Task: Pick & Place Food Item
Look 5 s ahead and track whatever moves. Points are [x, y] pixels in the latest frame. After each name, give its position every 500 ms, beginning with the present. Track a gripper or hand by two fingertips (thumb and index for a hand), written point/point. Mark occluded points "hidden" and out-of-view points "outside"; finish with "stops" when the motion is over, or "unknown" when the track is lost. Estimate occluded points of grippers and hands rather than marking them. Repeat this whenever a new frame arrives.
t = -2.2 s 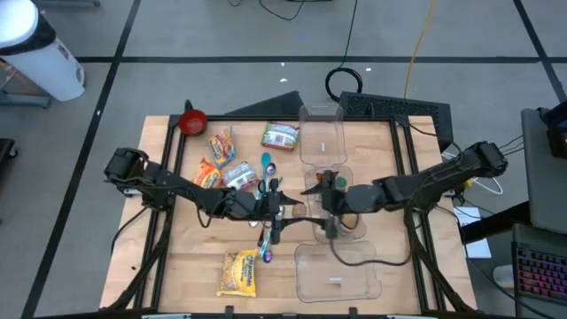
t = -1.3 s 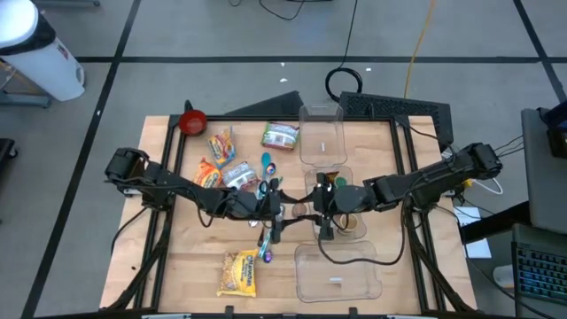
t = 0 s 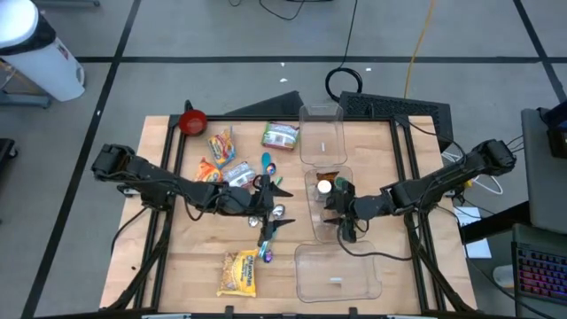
small clear spice jar: [330, 214] [330, 222] stops
yellow ramen packet: [238, 273] [238, 273] [238, 273] [238, 273] [238, 273] [238, 273] [238, 273] [238, 273] [238, 273] [239, 272] [244, 262]
robot's left gripper: [293, 196]/[295, 220] [293, 195]/[295, 220] [293, 196]/[295, 219] [298, 196]/[301, 219] [299, 195]/[302, 217] [291, 190]/[294, 213] [256, 175]/[265, 195] [248, 220]/[250, 239] [251, 241]/[247, 262] [249, 248]/[246, 260] [249, 251]/[249, 252]
robot's right gripper: [325, 219]/[325, 210] [323, 227]/[323, 217] [323, 228]/[323, 219] [324, 228]/[324, 219] [326, 231]/[325, 216] [325, 229]/[323, 214] [336, 221]/[333, 205] stops

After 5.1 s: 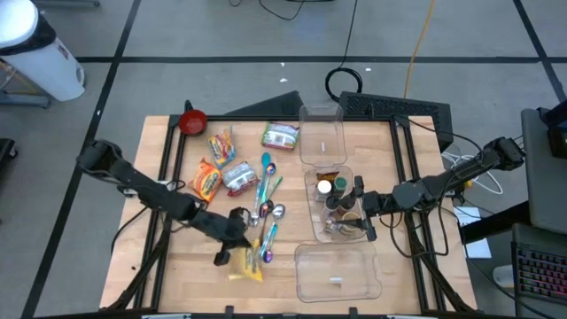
yellow ramen packet: [245, 261] [257, 201] [268, 183] [280, 165] [287, 175] [285, 175] [298, 156] [313, 129] [318, 113] stops
operator's hand: outside outside outside outside outside outside outside outside [365, 303]/[370, 294] [365, 296]/[371, 287] [366, 290]/[373, 282]
robot's left gripper: [251, 246]/[251, 246] [256, 195]/[256, 195] [267, 168]/[267, 168] [281, 160]/[281, 160] [285, 166]/[286, 166] [287, 169]/[287, 169] [287, 169]/[287, 170] [280, 159]/[282, 166] stops
robot's right gripper: [336, 221]/[333, 205] [326, 206]/[326, 190] [301, 175]/[305, 160] [292, 174]/[296, 159] [292, 171]/[295, 158] [293, 172]/[294, 166] [297, 165]/[297, 165] [320, 123]/[320, 123] [325, 108]/[325, 108] [325, 110]/[325, 110] [329, 110]/[329, 110]

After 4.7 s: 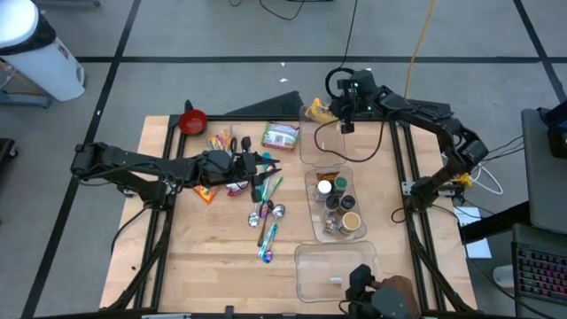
robot's left gripper: [280, 161]/[282, 168] [280, 161]/[282, 168] [280, 161]/[282, 168] [280, 161]/[282, 169] [275, 161]/[277, 168] [234, 152]/[241, 157] [205, 168]/[221, 172] [204, 171]/[220, 174] [218, 171]/[223, 173] [218, 173]/[220, 174] [213, 170]/[223, 175]
robot's right gripper: [328, 108]/[328, 108] [328, 112]/[328, 112] [327, 111]/[328, 108] [326, 106]/[328, 96] [325, 126]/[326, 117] [333, 161]/[332, 151] stops

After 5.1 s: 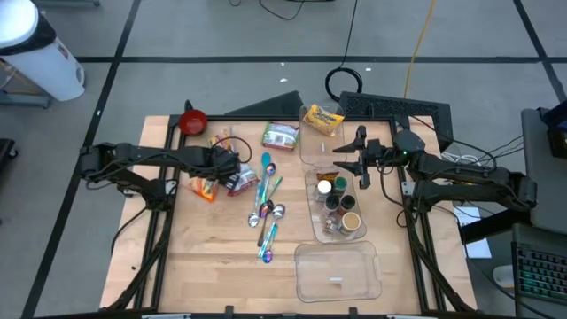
orange snack bag: [205, 182] [202, 183] [206, 183] [242, 168] [271, 162] [283, 176] [288, 201] [290, 211] [289, 212] [290, 203] [303, 162]
robot's left gripper: [212, 170]/[222, 176] [211, 174]/[215, 177] [218, 176]/[218, 176] [245, 156]/[245, 156] [271, 151]/[271, 151] [288, 166]/[288, 166] [293, 205]/[293, 205] [294, 205]/[294, 205] [293, 206]/[293, 206] [293, 203]/[292, 206] [278, 189]/[277, 192]
robot's right gripper: [333, 162]/[333, 151] [333, 162]/[333, 151] [333, 162]/[333, 151] [331, 161]/[331, 151] [315, 173]/[314, 162] [304, 181]/[303, 168] [309, 202]/[304, 187] [304, 207]/[299, 192] [298, 211]/[293, 201] [300, 202]/[300, 201] [314, 165]/[314, 165]

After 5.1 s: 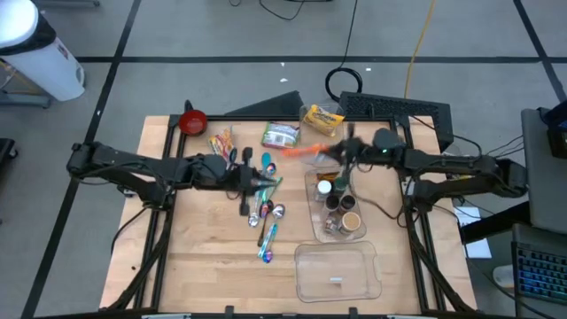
orange snack bag: [306, 153] [311, 143] [316, 134] [320, 129] [320, 142] [321, 150] stops
robot's left gripper: [277, 181]/[277, 184] [277, 168]/[278, 171] [277, 168]/[278, 171] [277, 168]/[278, 171] [277, 168]/[277, 171] [277, 168]/[277, 171] [267, 156]/[269, 158] [252, 148]/[254, 150] [234, 148]/[244, 153] [231, 152]/[242, 157] [232, 155]/[237, 158]
robot's right gripper: [319, 150]/[319, 150] [330, 127]/[330, 127] [327, 126]/[327, 126] [328, 126]/[330, 124] [332, 125]/[338, 119] [332, 131]/[336, 124] stops

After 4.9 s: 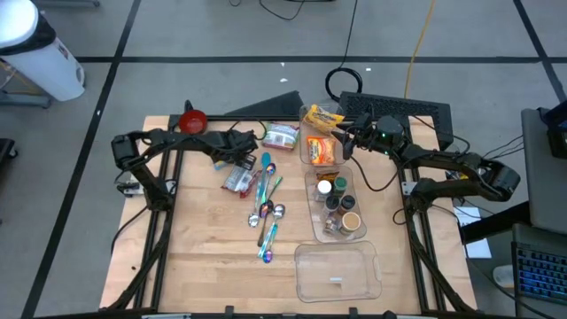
blue and yellow snack bag: [221, 149] [226, 148] [249, 139] [266, 148] [280, 176] [283, 185] [283, 187] [287, 181] [297, 165] [311, 131] [319, 119]
robot's left gripper: [230, 154]/[238, 158] [237, 153]/[237, 153] [244, 142]/[245, 143] [258, 150]/[258, 150] [273, 173]/[273, 174] [282, 182]/[282, 182] [281, 182]/[281, 183] [281, 181]/[282, 182] [274, 157]/[278, 164] stops
robot's right gripper: [332, 131]/[336, 126] [332, 131]/[336, 126] [332, 131]/[336, 126] [322, 140]/[325, 133] [309, 173]/[309, 158] [294, 189]/[292, 175] [287, 188]/[286, 179] [288, 184]/[288, 183] [303, 167]/[303, 167] [322, 126]/[322, 126] [326, 122]/[326, 122]

